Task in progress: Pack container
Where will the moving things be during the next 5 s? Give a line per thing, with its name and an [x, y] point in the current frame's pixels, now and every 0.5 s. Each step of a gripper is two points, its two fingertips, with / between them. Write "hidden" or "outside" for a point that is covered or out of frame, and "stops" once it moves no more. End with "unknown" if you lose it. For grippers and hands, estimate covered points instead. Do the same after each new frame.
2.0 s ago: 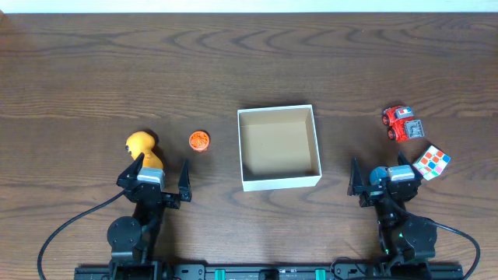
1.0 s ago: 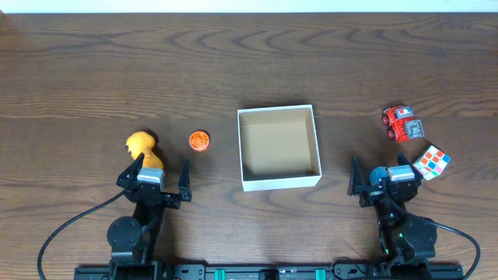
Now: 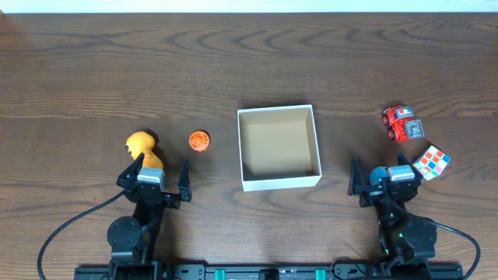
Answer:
multicolored puzzle cube: [431, 163] [431, 163] [431, 163] [431, 163] [431, 163] [430, 163] [430, 163] [430, 163] [428, 163] [424, 163] [409, 153]
left gripper: [142, 153]/[186, 159] [139, 160]/[185, 161] [137, 167]/[183, 163] stops
right gripper: [354, 158]/[401, 152] [370, 152]/[414, 156] [386, 146]/[427, 160] [415, 138]/[449, 166] [423, 141]/[454, 172] [416, 145]/[449, 176] [411, 149]/[445, 179] [411, 149]/[444, 178] [412, 151]/[441, 175] [413, 154]/[436, 173] [401, 143]/[416, 164]

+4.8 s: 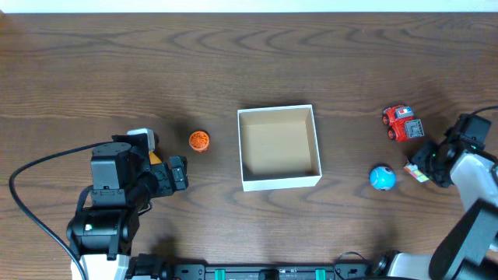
multicolored puzzle cube: [422, 166] [390, 135] [332, 114] [301, 115] [298, 127] [296, 134] [295, 134] [295, 135] hidden [297, 135] hidden
right gripper: [411, 156]/[433, 175] [387, 123]/[390, 148] [330, 101]/[332, 128] [295, 106]/[307, 125] [287, 124]/[308, 129] [281, 133]/[310, 129] [280, 128]/[311, 125] [275, 129]/[308, 123] [268, 136]/[301, 127] [273, 136]/[303, 128] [276, 137]/[304, 130]

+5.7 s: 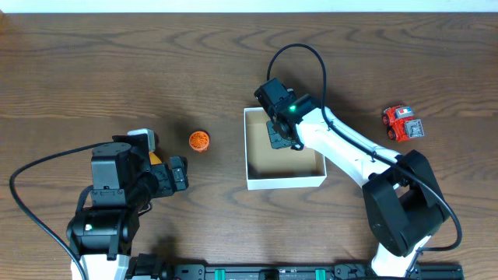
red toy truck: [402, 124] [402, 124] [402, 124] [402, 124] [402, 124] [402, 124] [402, 124] [401, 124] [399, 124] [398, 110] [328, 108]
right gripper: [277, 141]/[305, 133] [277, 136]/[305, 130] [280, 138]/[307, 131] [379, 104]/[418, 109] [392, 106]/[434, 110] [385, 116]/[426, 115] [384, 120]/[424, 118] [386, 121]/[419, 119] [388, 121]/[413, 119] [387, 107]/[412, 106] [316, 110]/[342, 106]

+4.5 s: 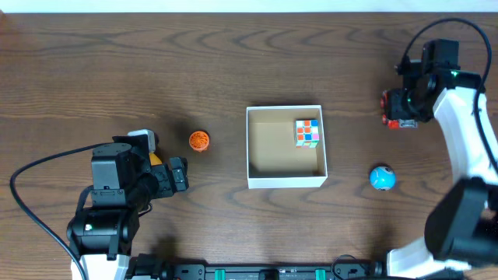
red toy truck: [398, 110] [328, 108] [290, 127] [283, 137] [281, 135] [288, 129] [286, 130] [286, 132] [291, 134] stops
right gripper: [387, 107]/[412, 106] [316, 110]/[342, 106] [278, 127]/[303, 126] [270, 136]/[296, 136] [269, 132]/[294, 134] [275, 126]/[300, 129] [274, 127]/[299, 130] [273, 131]/[299, 131] [262, 127]/[308, 128] [265, 122]/[307, 122] [258, 127]/[289, 120]

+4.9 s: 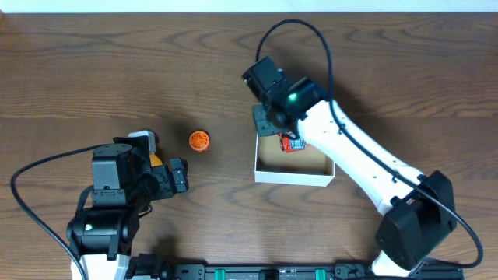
right gripper: [258, 124]/[291, 117] [258, 138]/[282, 130] [257, 137]/[275, 131] [262, 134]/[276, 129] [266, 131]/[277, 127] [266, 130]/[277, 126] [264, 125]/[279, 121] [310, 114]/[343, 117] [348, 125]/[390, 140] [361, 152]/[400, 180] [360, 163]/[396, 193]

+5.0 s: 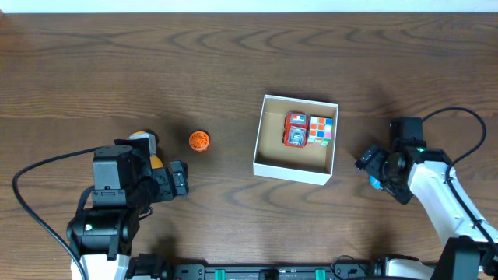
blue ball: [382, 177] [381, 177] [379, 177] [368, 144] [310, 108] hidden hidden hidden [268, 124] stops
left gripper: [136, 174]/[184, 168] [136, 174]/[184, 168] [136, 174]/[184, 168] [136, 174]/[184, 168] [136, 174]/[184, 168] [136, 174]/[184, 168] [136, 174]/[184, 168] [136, 174]/[184, 168] [136, 174]/[184, 168] [140, 161]/[188, 158] [146, 139]/[194, 140]
right gripper: [360, 163]/[396, 193] [363, 165]/[394, 190] [369, 168]/[389, 185] [359, 136]/[379, 151] [300, 111]/[321, 107] [275, 121]/[297, 117] [265, 123]/[286, 120] [261, 121]/[287, 118] [258, 120]/[288, 117] [286, 126]/[320, 130] [336, 137]/[371, 153]

